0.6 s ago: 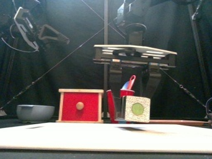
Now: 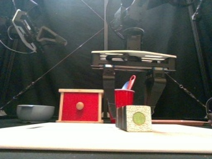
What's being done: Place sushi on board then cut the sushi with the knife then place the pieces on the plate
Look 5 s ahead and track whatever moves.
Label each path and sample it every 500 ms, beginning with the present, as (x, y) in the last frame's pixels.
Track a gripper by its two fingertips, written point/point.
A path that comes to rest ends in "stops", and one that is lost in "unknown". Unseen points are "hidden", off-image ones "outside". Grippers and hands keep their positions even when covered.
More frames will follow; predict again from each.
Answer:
blue plastic utensil: (120, 100) (120, 100) (120, 100) (120, 100) (120, 100) (120, 99) (120, 98) (123, 98) (125, 99) stops
robot's left gripper: (61, 41)/(61, 41) (61, 43)/(61, 42) (61, 43)/(61, 43) (62, 44)/(62, 44) (61, 45)/(61, 45) (61, 48)/(61, 48) (60, 49)/(60, 49) (60, 49)/(60, 49) (59, 51)/(59, 51) (58, 53)/(58, 52) (58, 53)/(58, 53)
robot's right gripper: (116, 103)/(146, 104) (119, 83)/(144, 86) (125, 61)/(140, 67) (135, 65)/(145, 72) (130, 73)/(138, 81) (126, 74)/(133, 82) (126, 72)/(134, 81) (129, 71)/(137, 80) (130, 65)/(138, 74) (126, 68)/(134, 76) (122, 63)/(130, 70)

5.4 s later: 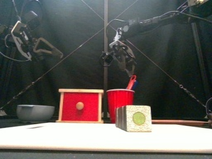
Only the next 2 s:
robot's right gripper: (123, 67)/(131, 74) (126, 70)/(135, 76) (126, 69)/(134, 75) (127, 71)/(135, 77) (127, 74)/(134, 79)

